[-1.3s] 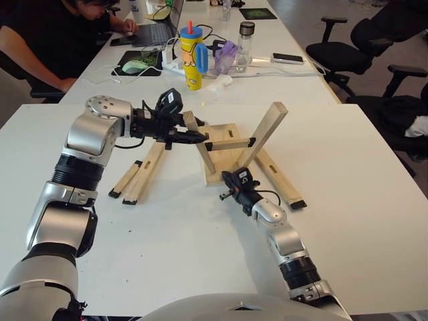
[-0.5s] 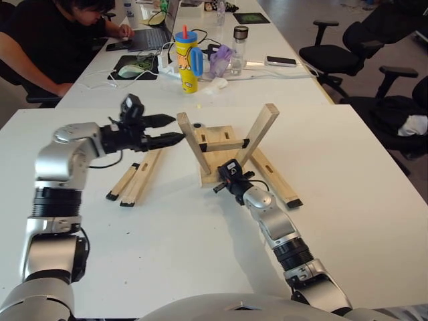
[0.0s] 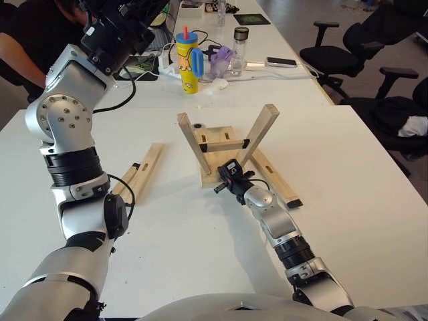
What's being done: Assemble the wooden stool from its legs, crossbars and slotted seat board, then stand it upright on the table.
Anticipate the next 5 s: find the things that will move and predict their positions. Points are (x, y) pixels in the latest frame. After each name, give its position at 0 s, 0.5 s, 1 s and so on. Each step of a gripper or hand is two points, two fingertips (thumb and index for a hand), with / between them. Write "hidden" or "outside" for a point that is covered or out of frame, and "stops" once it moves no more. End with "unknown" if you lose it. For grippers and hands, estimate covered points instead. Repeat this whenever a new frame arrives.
wooden stool seat with two legs and crossbar: (223, 148) (224, 148) (225, 147) (226, 147) (224, 146) (222, 145) (199, 157) (179, 168) (176, 173) (177, 174) (187, 167)
slotted wooden leg with black tip: (274, 177) (276, 177) (277, 177) (278, 177) (275, 178) (273, 179) (279, 181) (284, 182) (281, 182) (283, 185) (282, 186)
left gripper: outside outside outside (139, 43)/(147, 40) (150, 78)/(158, 75) (160, 112)/(169, 110) (104, 90)/(113, 89) (64, 73)/(73, 74) (99, 111)/(103, 115) (152, 233)/(154, 237) (173, 190)/(175, 194)
right gripper: (218, 168)/(222, 167) (219, 162)/(223, 161) (219, 155)/(223, 155) (224, 148)/(228, 147) (245, 135)/(249, 133) (265, 122)/(270, 119) (215, 144)/(219, 141) (184, 164)/(187, 162) (224, 175)/(226, 172) (225, 181)/(227, 178) (214, 198)/(216, 194)
human hand on the left: outside outside outside (72, 81)/(68, 90) (71, 81)/(67, 91) (71, 82)/(66, 91) outside outside outside (82, 57)/(77, 63) (89, 8)/(81, 4)
human hand on the right: outside outside outside (129, 31)/(136, 33) (128, 32)/(135, 33) (127, 32)/(134, 33) (129, 31)/(136, 32) (130, 31)/(137, 32) (127, 32)/(134, 34) (133, 34)/(140, 35) (134, 39)/(141, 40)

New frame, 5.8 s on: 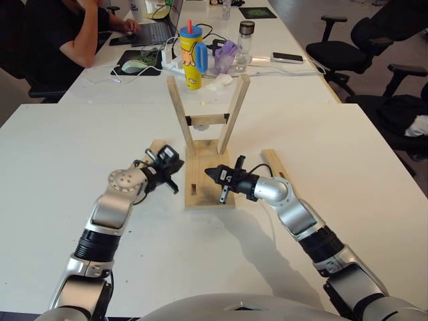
short wooden crossbar with black ends: (124, 179) (124, 179) (124, 179) (126, 179) (137, 142) (187, 143) (204, 151) (229, 154) (259, 157) (290, 160) (294, 161)
left gripper: (181, 160)/(185, 162) (126, 158)/(137, 165) (116, 170)/(129, 177) (120, 177)/(130, 182) (131, 143)/(140, 150) (179, 145)/(187, 153) (196, 151)/(204, 160) (192, 146)/(202, 154) (184, 138)/(198, 146) (177, 130)/(193, 137) (178, 130)/(195, 138)
right gripper: (205, 172)/(206, 169) (222, 151)/(234, 146) (223, 150)/(237, 144) (224, 153)/(239, 147) (221, 145)/(234, 143) (222, 129)/(231, 130) (218, 127)/(225, 128) (240, 130)/(247, 131) (269, 134)/(276, 133) (298, 138)/(305, 136) (301, 141)/(309, 138)
human hand on the left: (87, 2)/(80, 0) (87, 2)/(80, 0) (76, 5)/(66, 1) (73, 5)/(62, 1) (70, 8)/(58, 2) (69, 9)/(56, 3) (69, 9)/(56, 4) (69, 10)/(57, 5) (70, 10)/(57, 5) (70, 11)/(58, 6) (87, 11)/(85, 12)

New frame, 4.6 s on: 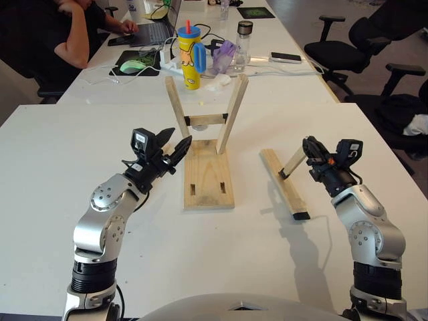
short wooden crossbar with black ends: (296, 160) (294, 161) (293, 163) (292, 165) (287, 164) (288, 161) (289, 158) (290, 157) (289, 157) stops
left gripper: (175, 128)/(192, 136) (179, 130)/(196, 139) (181, 130)/(197, 139) (180, 130)/(197, 138) (177, 130)/(193, 138) (176, 130)/(193, 138) (177, 129)/(194, 137) (178, 128)/(195, 136) (180, 128)/(197, 136) (182, 127)/(199, 136) (184, 126)/(202, 135)
right gripper: (304, 139)/(311, 136) (301, 141)/(308, 138) (298, 144)/(306, 142) (295, 147)/(303, 145) (287, 145)/(296, 141) (295, 101)/(304, 99) (300, 88)/(307, 87) (303, 96)/(310, 95) (309, 85)/(316, 83) (294, 127)/(302, 125) (278, 170)/(287, 168)
human hand on the left: (70, 11)/(58, 6) (91, 11)/(92, 13) (98, 8)/(103, 9) (97, 4)/(100, 0) (96, 3)/(99, 0) (98, 4)/(101, 0) (99, 6)/(103, 2) (99, 7)/(103, 4) (101, 9)/(106, 6) (108, 18)/(114, 16) (114, 28)/(121, 27)

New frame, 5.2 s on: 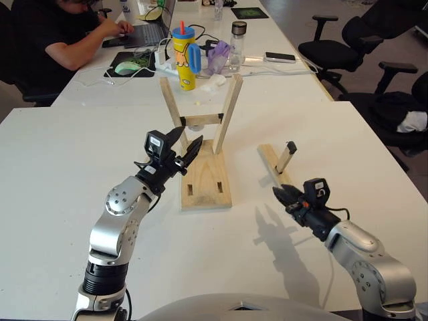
short wooden crossbar with black ends: (286, 157) (288, 158) (290, 159) (303, 105) (311, 69) (294, 102) (284, 122) (277, 133) (244, 143) (198, 136) (193, 130)
slotted wooden leg with black tip: (281, 177) (283, 177) (284, 177) (269, 131) (256, 101) (250, 137) (247, 158) (242, 168) (212, 172) (166, 155) (160, 147)
left gripper: (185, 126)/(203, 135) (187, 130)/(207, 142) (189, 133)/(211, 147) (193, 129)/(212, 140) (198, 126)/(213, 134) (203, 126)/(217, 132) (210, 132)/(221, 136) (216, 141)/(222, 146) (192, 147)/(197, 153) (153, 135)/(159, 144) (149, 128)/(157, 140)
right gripper: (272, 187)/(282, 185) (275, 187)/(289, 183) (277, 186)/(294, 182) (273, 151)/(288, 146) (269, 130)/(280, 122) (265, 160)/(272, 150) (262, 178)/(266, 166) (260, 182)/(265, 172) (258, 175)/(266, 168) (241, 205)/(249, 183) (236, 202)/(245, 177)
human hand on the left: (116, 31)/(124, 31) (117, 37)/(122, 39) (118, 41)/(120, 45) (118, 40)/(122, 45) (119, 39)/(123, 44) (119, 36)/(122, 41) (118, 34)/(122, 40) (119, 34)/(123, 39) (120, 35)/(124, 39) (99, 43)/(103, 49) outside
human hand on the right: (126, 30)/(133, 31) (129, 29)/(135, 30) (130, 29)/(136, 29) (131, 29)/(137, 29) (127, 29)/(133, 31) (109, 31)/(112, 36) (102, 33)/(105, 38) (102, 35)/(107, 37) outside outside outside

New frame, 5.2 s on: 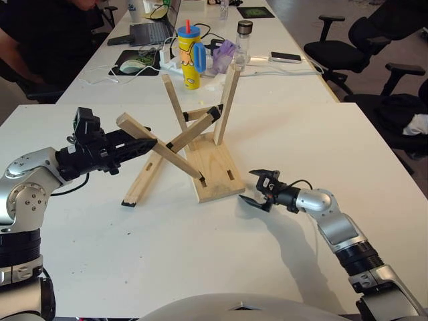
wooden stool seat with two legs and crossbar: (209, 143) (209, 143) (209, 143) (209, 143) (209, 145) (209, 145) (209, 143) (207, 144) (201, 145) stops
short wooden crossbar with black ends: (194, 130) (203, 138) (206, 141) (209, 147) (216, 156) (221, 159) (223, 159) (216, 161) (200, 165) (193, 165) (196, 165)
slotted wooden leg with black tip: (160, 147) (170, 153) (174, 154) (177, 157) (185, 160) (189, 162) (190, 161) (182, 161) (164, 161) (157, 160) (160, 160)
slotted wooden leg with black tip: (146, 174) (146, 174) (146, 174) (147, 174) (147, 175) (148, 175) (147, 174) (145, 173) (126, 133) (144, 54) (234, 72)
left gripper: (150, 128)/(158, 141) (162, 135)/(168, 147) (167, 136)/(173, 148) (172, 141)/(178, 156) (181, 152)/(187, 169) (165, 158)/(177, 175) (129, 164)/(153, 179) (130, 182)/(151, 191) (113, 148)/(129, 151) (140, 59)/(167, 63) (226, 61)/(254, 73)
right gripper: (239, 195)/(249, 172) (232, 170)/(246, 160) (218, 177)/(233, 170) (217, 180)/(232, 171) (214, 187)/(229, 175) (214, 191)/(229, 177) (221, 189)/(236, 176) (232, 194)/(244, 181) (217, 208)/(226, 192) (228, 203)/(238, 188) (281, 176)/(284, 169)

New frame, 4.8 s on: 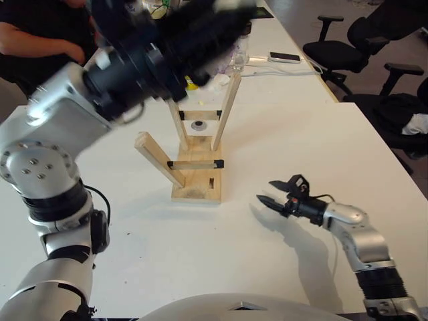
wooden stool seat with two legs and crossbar: (200, 145) (200, 145) (200, 145) (200, 145) (200, 145) (200, 145) (199, 145) (198, 145) (195, 146) (191, 146) (186, 147)
short wooden crossbar with black ends: (196, 165) (196, 165) (196, 165) (196, 165) (196, 165) (195, 165) (195, 165) (194, 165) (192, 165) (189, 165) (185, 165)
slotted wooden leg with black tip: (160, 160) (160, 160) (160, 160) (160, 160) (160, 160) (159, 160) (158, 160) (158, 160) (156, 161) (153, 162) (150, 163)
slotted wooden leg with black tip: (213, 23) (265, 144) (276, 177) (274, 181) (276, 169) (265, 157) (250, 156) (241, 155) (233, 155) (226, 157) (219, 159)
left gripper: (221, 0)/(256, 9) (235, 153)/(252, 168) (237, 192)/(249, 208) (238, 190)/(247, 206) (222, 195)/(232, 212) (212, 196)/(221, 215) (211, 195)/(219, 213) (210, 196)/(219, 214) (211, 195)/(220, 213) stops
right gripper: (256, 196)/(269, 182) (318, 146)/(307, 150) (317, 146)/(298, 146) (306, 150)/(291, 147) (297, 142)/(291, 137) (276, 135)/(276, 128) (257, 137)/(258, 128) (244, 142)/(245, 130) (232, 147)/(232, 132) (222, 151)/(223, 135) (213, 155)/(213, 139)
human hand on the left: (81, 50)/(84, 61) (86, 42)/(92, 51) (89, 36)/(94, 45) (90, 37)/(94, 45) (92, 38)/(96, 46) (89, 39)/(94, 46) (85, 34)/(91, 41) (79, 40)/(85, 45) (74, 47)/(79, 52) (78, 41)/(82, 46) (81, 36)/(85, 40)
human hand on the right: outside (118, 26)/(124, 29) (132, 24)/(139, 24) (136, 23)/(142, 22) (136, 23)/(142, 22) (135, 23)/(142, 22) (134, 22)/(141, 21) (134, 22)/(140, 21) (133, 24)/(139, 23) (132, 27)/(138, 26) (131, 30)/(137, 29)

